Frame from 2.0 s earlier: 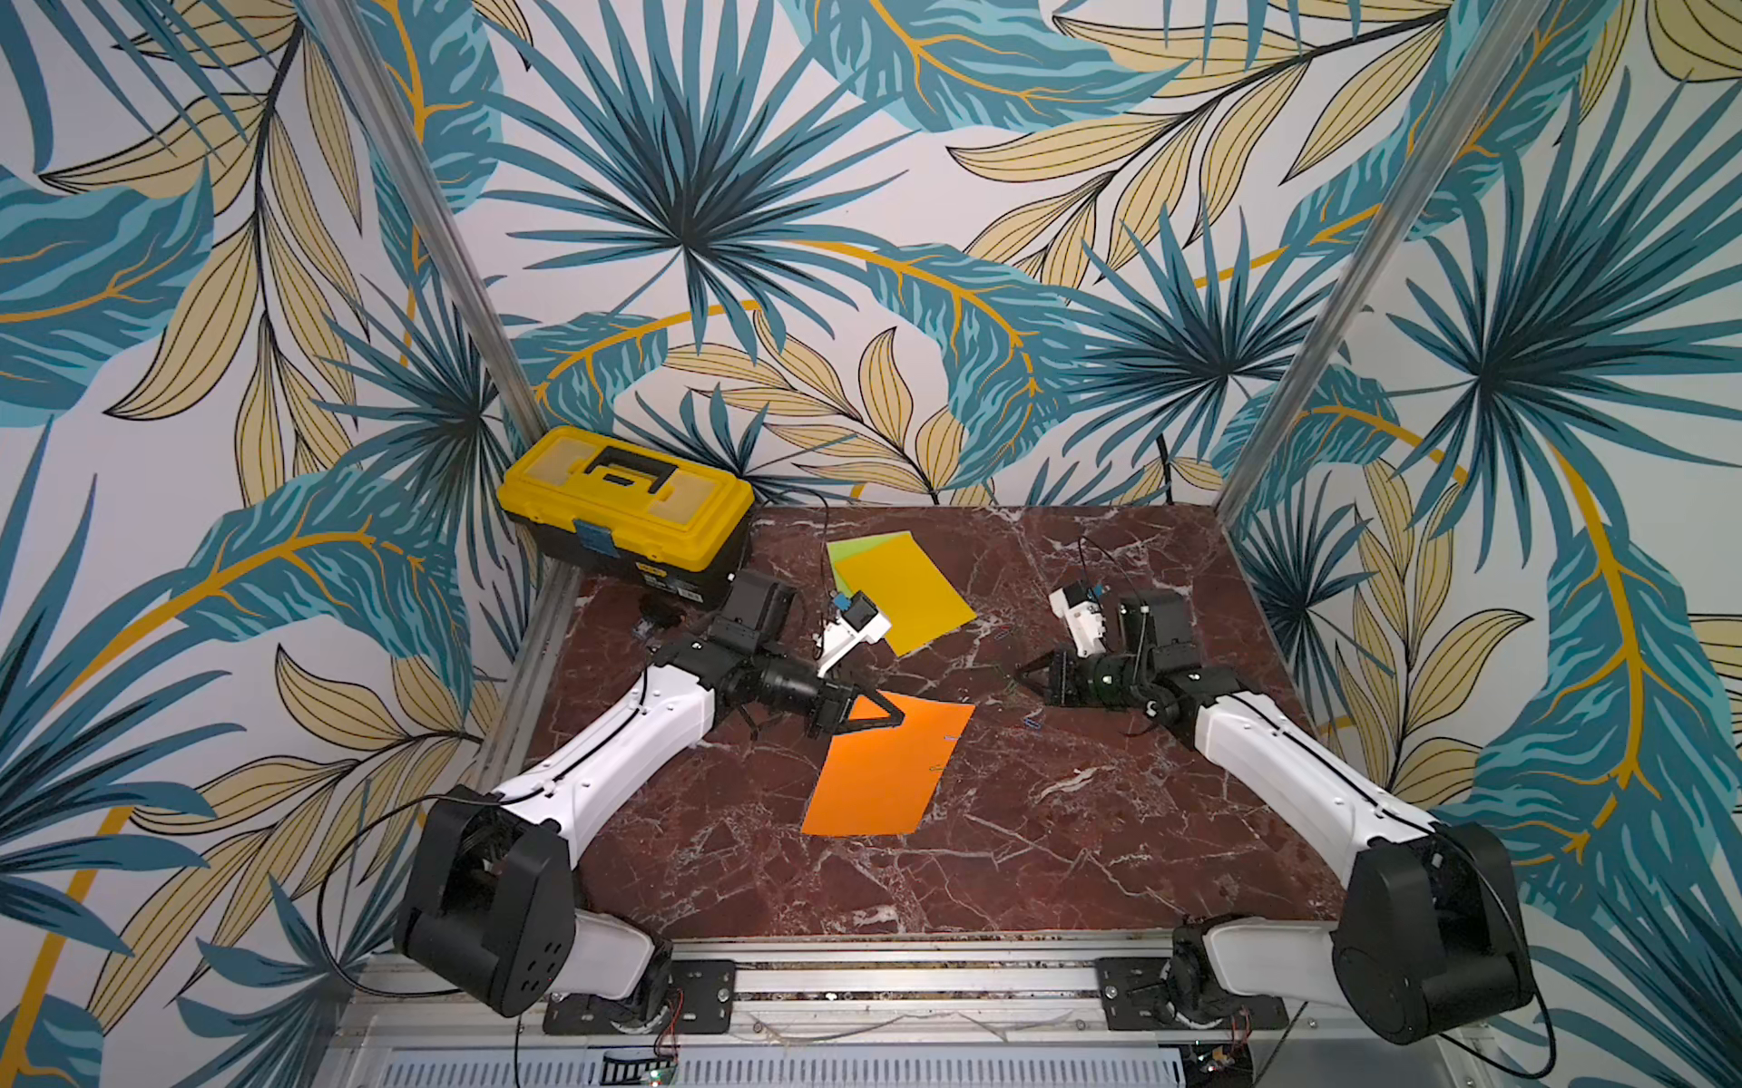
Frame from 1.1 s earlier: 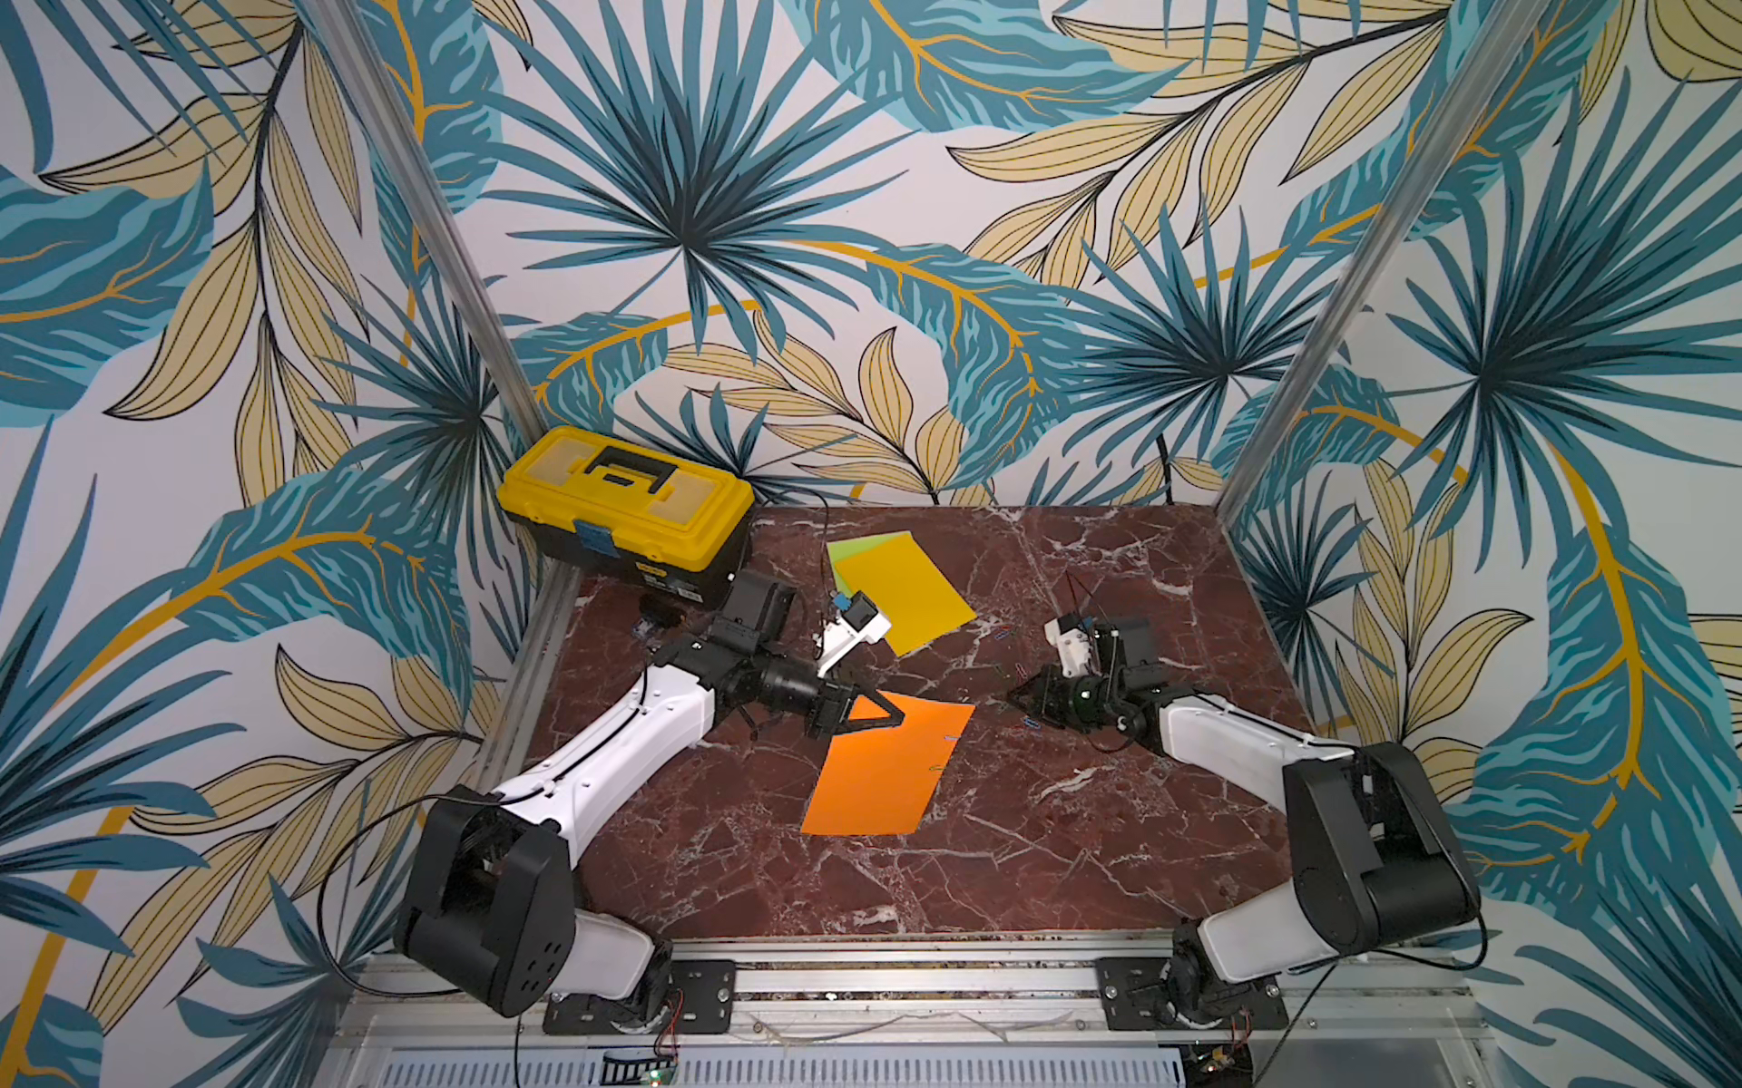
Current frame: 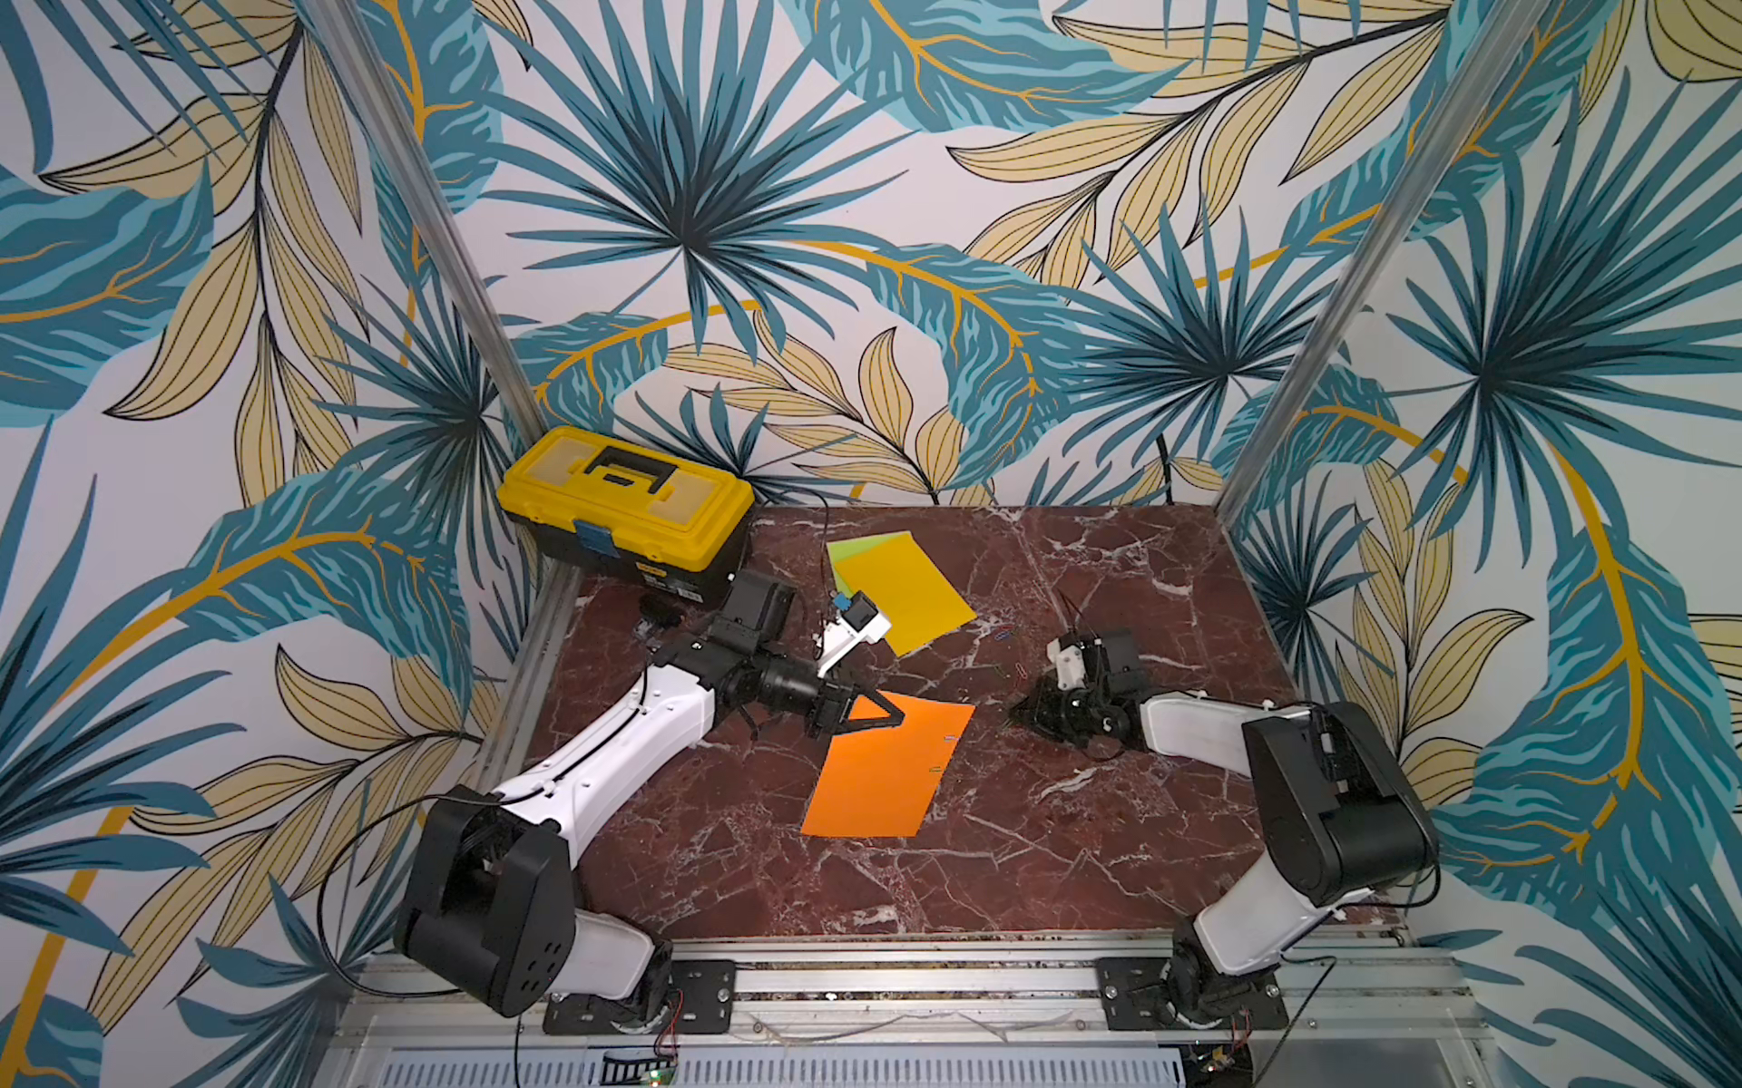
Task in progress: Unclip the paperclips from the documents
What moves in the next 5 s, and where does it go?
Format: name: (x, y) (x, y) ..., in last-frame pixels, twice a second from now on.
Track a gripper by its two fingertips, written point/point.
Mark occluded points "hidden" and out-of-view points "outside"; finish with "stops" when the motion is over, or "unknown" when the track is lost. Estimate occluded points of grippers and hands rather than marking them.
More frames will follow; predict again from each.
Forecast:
orange paper sheet: (885, 764) (885, 764) (885, 762) (898, 726) (905, 711) (901, 707) (898, 710) (900, 710) (901, 699) (901, 685) (897, 678)
blue paperclip: (953, 740) (953, 740) (950, 737) (966, 702) (973, 686) (967, 679) (965, 676) (966, 676) (970, 668) (972, 656) (970, 651)
dark paperclip: (936, 772) (936, 772) (934, 770) (950, 734) (957, 719) (953, 713) (953, 717) (955, 719) (957, 709) (956, 698) (953, 692)
robot's left gripper: (902, 719)/(902, 719) (902, 719)/(902, 719) (901, 718)/(901, 719) (913, 683)/(913, 683) (915, 666)/(915, 666) (904, 656)/(904, 656) stops
robot's right gripper: (1012, 713)/(1014, 714) (1010, 713)/(1018, 718) (1010, 695)/(1025, 699) (1009, 687)/(1022, 677) (992, 676)/(998, 656) (965, 675)/(969, 654) (950, 662)/(951, 653) (950, 656)/(950, 656) (954, 645)/(954, 645) (959, 634)/(959, 634) (958, 629)/(958, 629)

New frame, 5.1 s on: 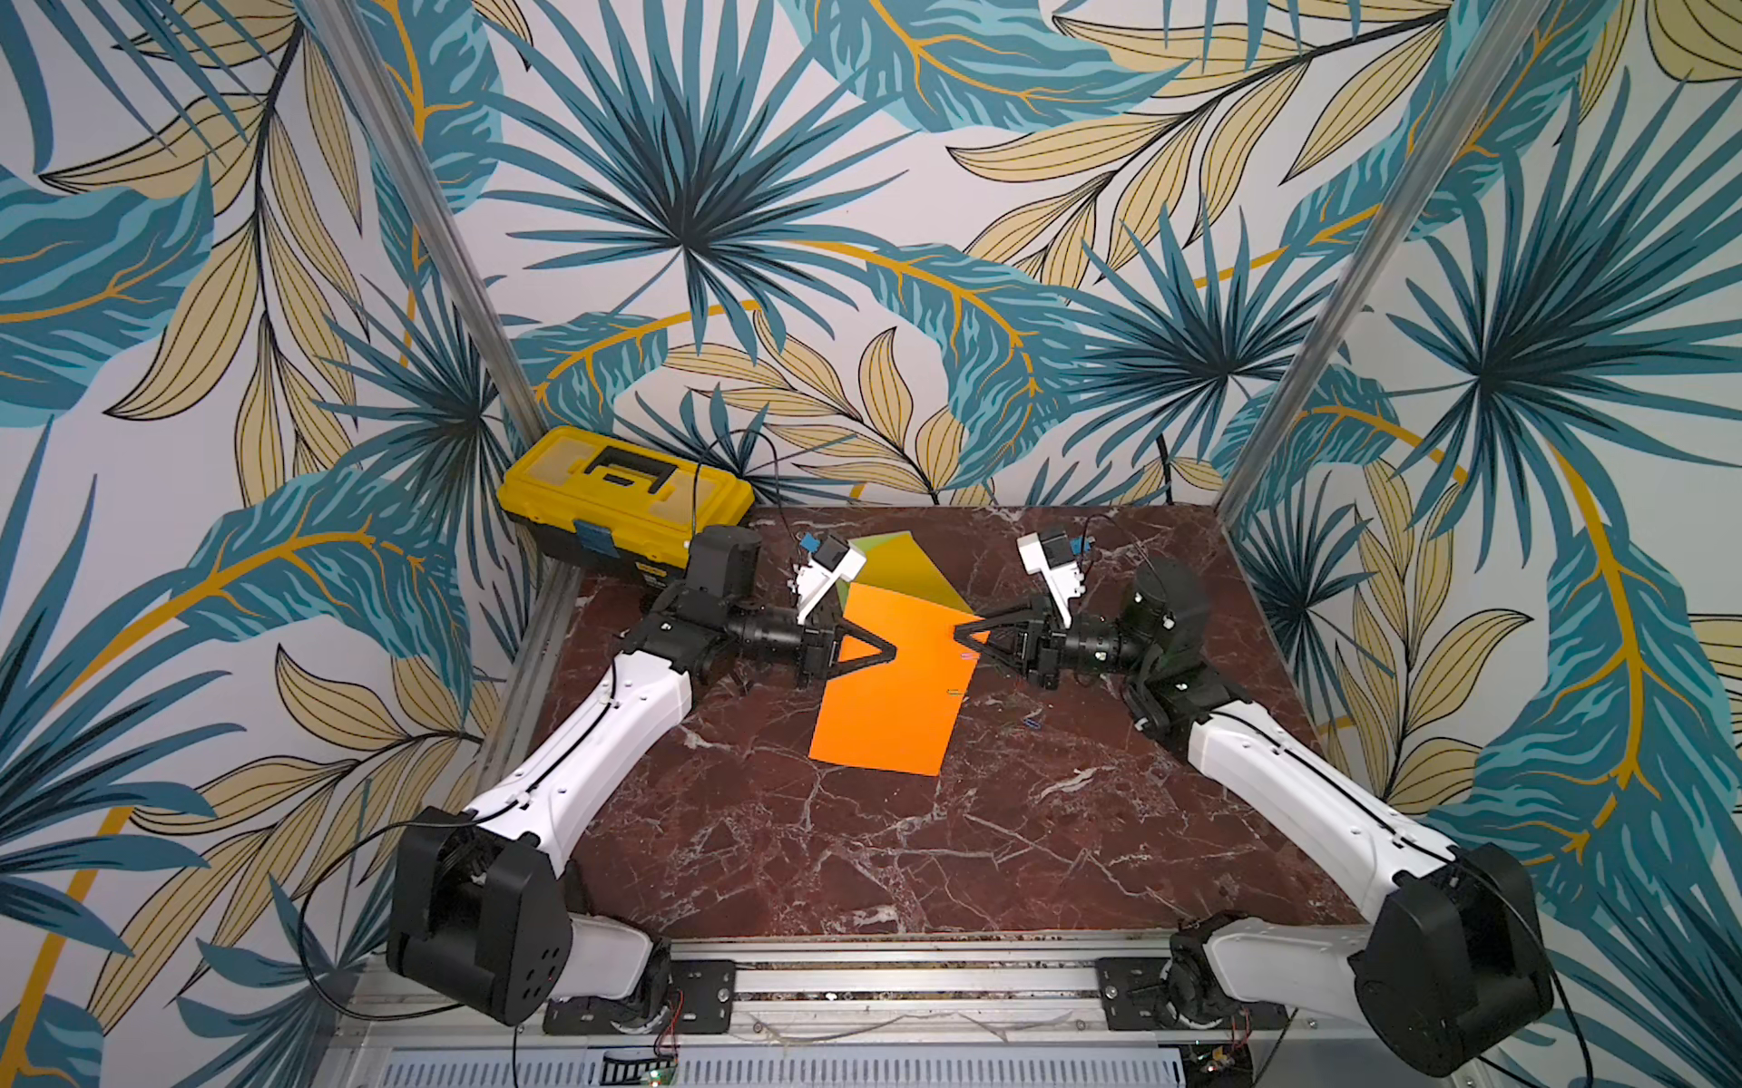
robot's right gripper: (958, 632)/(958, 628) (963, 649)/(967, 634) (961, 651)/(964, 636) (960, 652)/(959, 644) (962, 658)/(962, 652) stops

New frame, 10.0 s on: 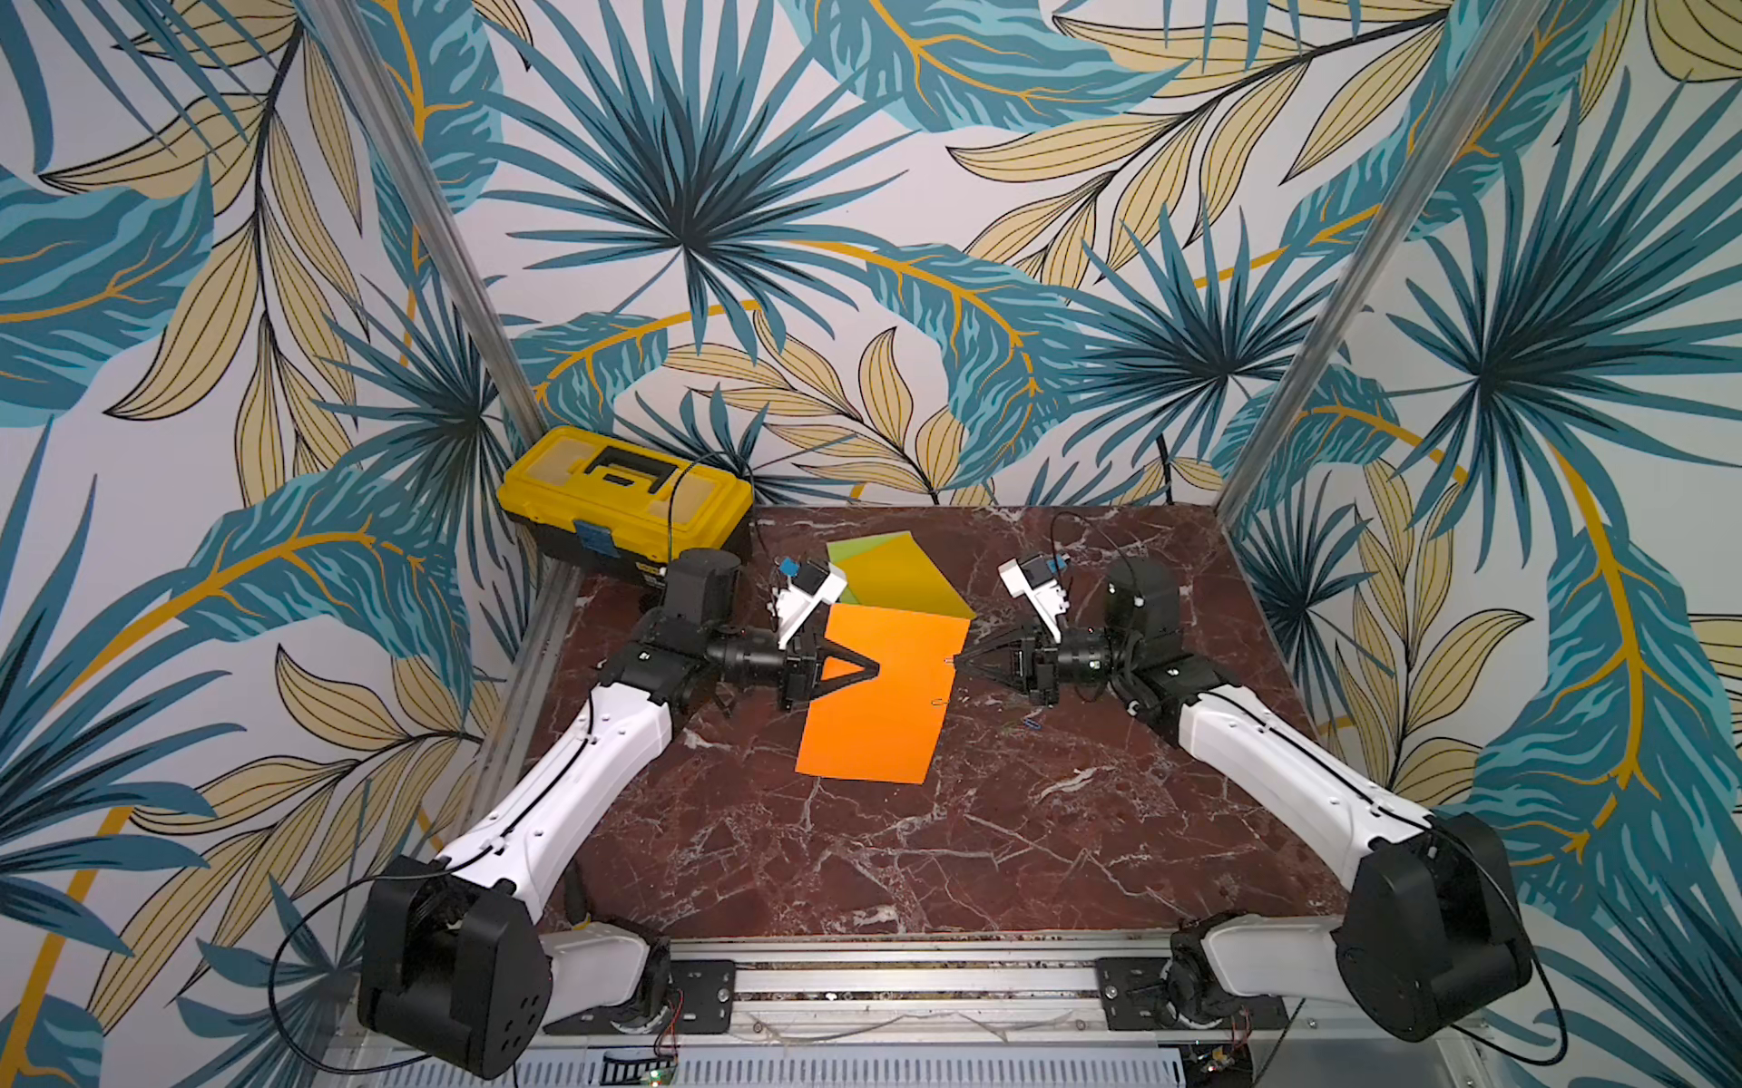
orange paper sheet: (882, 694) (882, 691) (882, 691) (878, 689) (875, 686) (872, 681) (868, 677) (867, 677) (869, 674) (887, 656) (920, 651)
blue paperclip: (955, 658) (958, 658) (958, 658) (960, 656) (973, 665) (996, 702) (1009, 737) (1014, 745) stops
dark paperclip: (939, 699) (939, 699) (939, 699) (933, 695) (929, 689) (922, 682) (917, 677) (916, 677) (919, 674) (940, 659) (975, 662)
robot's left gripper: (875, 669)/(875, 669) (875, 669)/(875, 669) (875, 669)/(875, 669) (873, 666)/(873, 666) (872, 666)/(872, 666) (869, 658)/(869, 658) (867, 654)/(867, 654) (867, 655)/(867, 655) (867, 655)/(867, 655) (882, 642)/(882, 642) (918, 632)/(918, 632)
robot's right gripper: (958, 662)/(958, 662) (960, 662)/(960, 662) (960, 663)/(960, 662) (966, 658)/(966, 658) (974, 662)/(974, 662) (1007, 704)/(1007, 704) (1013, 743)/(1013, 743) (1016, 751)/(1025, 755) (1017, 741)/(1032, 746) (999, 685)/(1014, 677) (993, 660)/(1008, 637)

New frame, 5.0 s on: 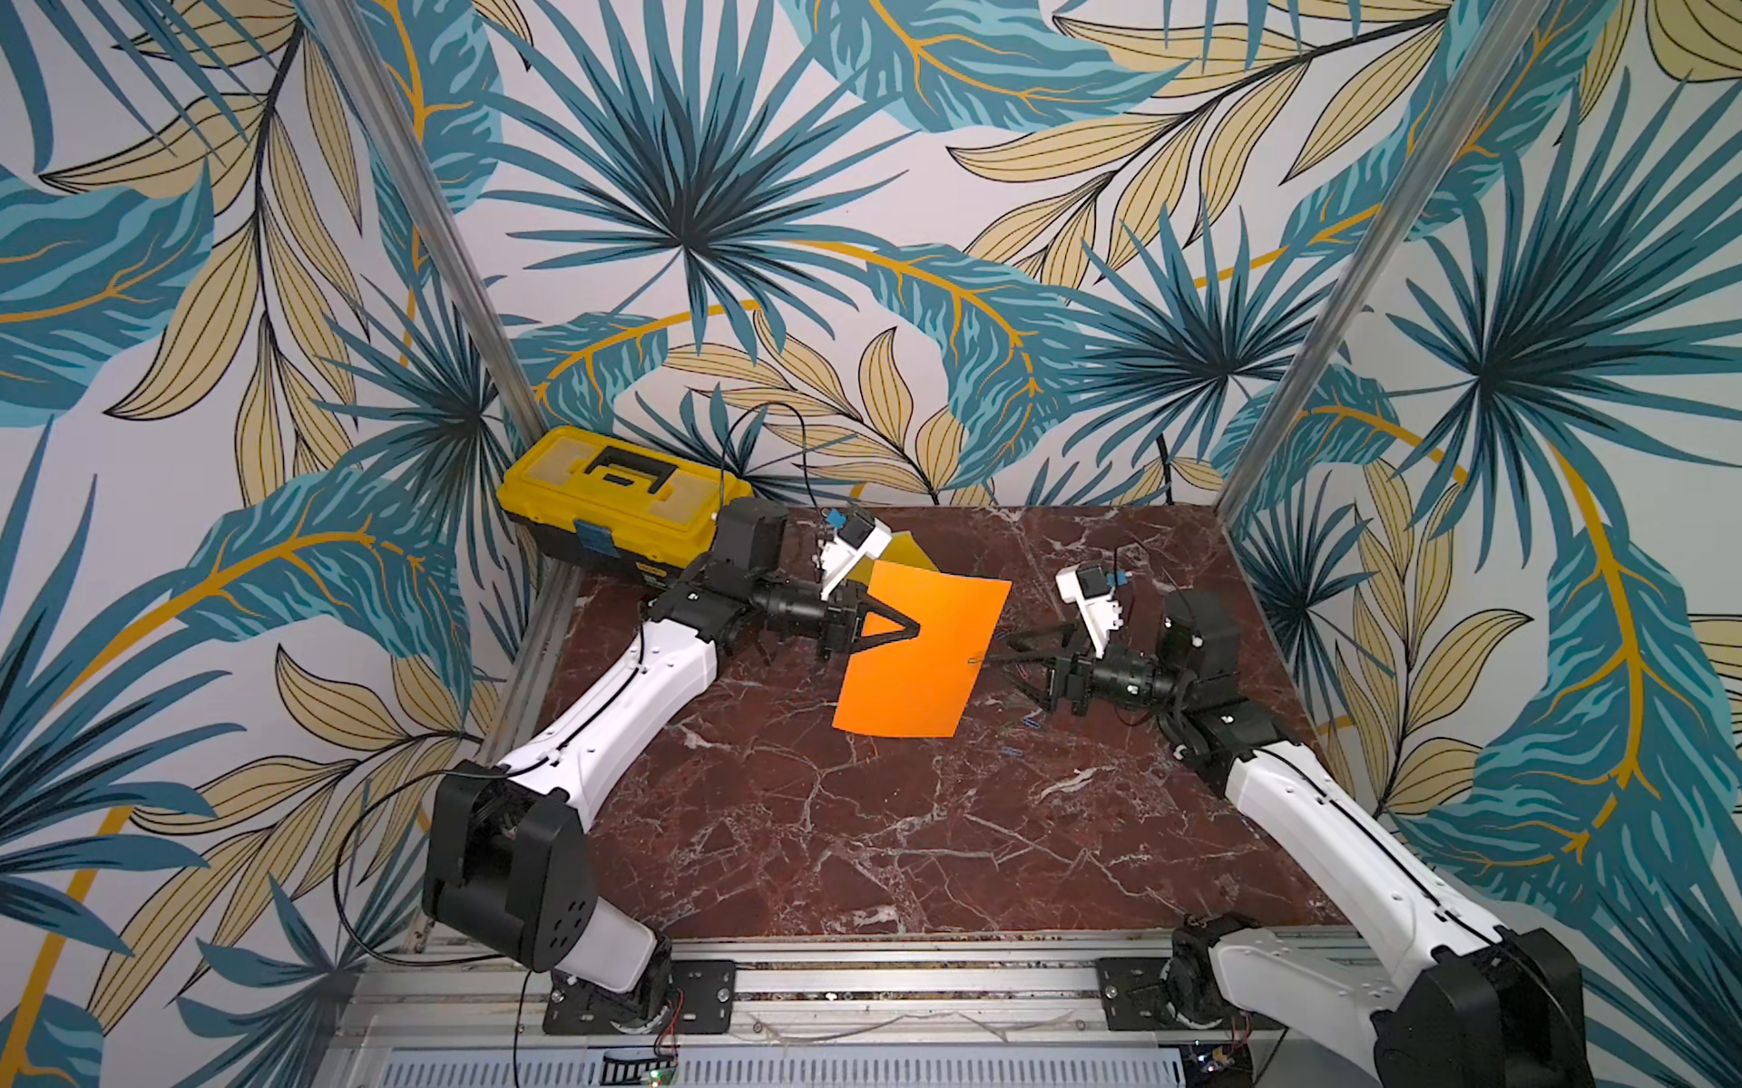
robot's right gripper: (994, 663)/(1009, 640) (978, 645)/(986, 620) (973, 639)/(975, 633) (978, 629)/(978, 629) (985, 617)/(986, 617) (977, 643)/(981, 629) (975, 654)/(979, 641) stops

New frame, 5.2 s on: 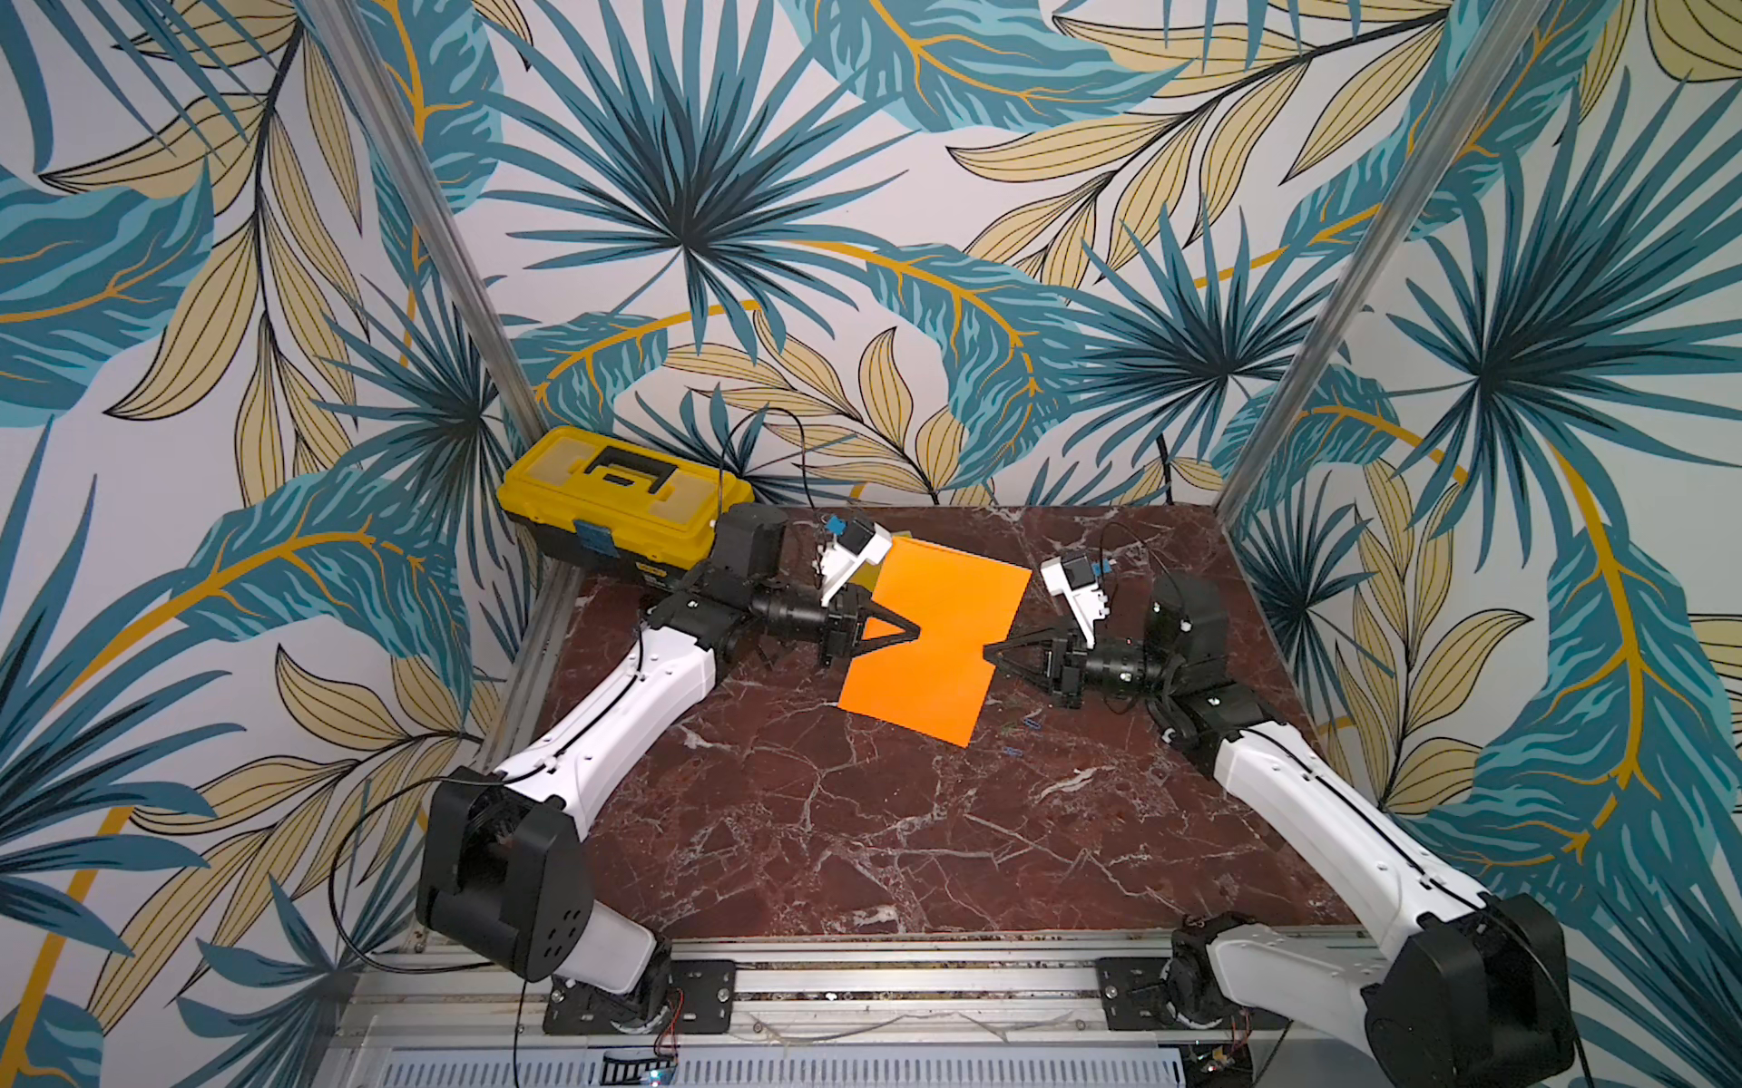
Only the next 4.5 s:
dark paperclip: (988, 653) (991, 653) (991, 653) (994, 653) (996, 662) (994, 683) (996, 710) (1002, 735) (1004, 754) (1004, 764)
robot's right gripper: (987, 652)/(987, 651) (989, 651)/(989, 651) (990, 653)/(990, 652) (992, 655)/(992, 654) (993, 658)/(993, 657) (995, 683)/(996, 683) (999, 708)/(1000, 708) (1010, 749)/(1011, 749) (1012, 769)/(1014, 770) (1012, 765)/(1025, 772)

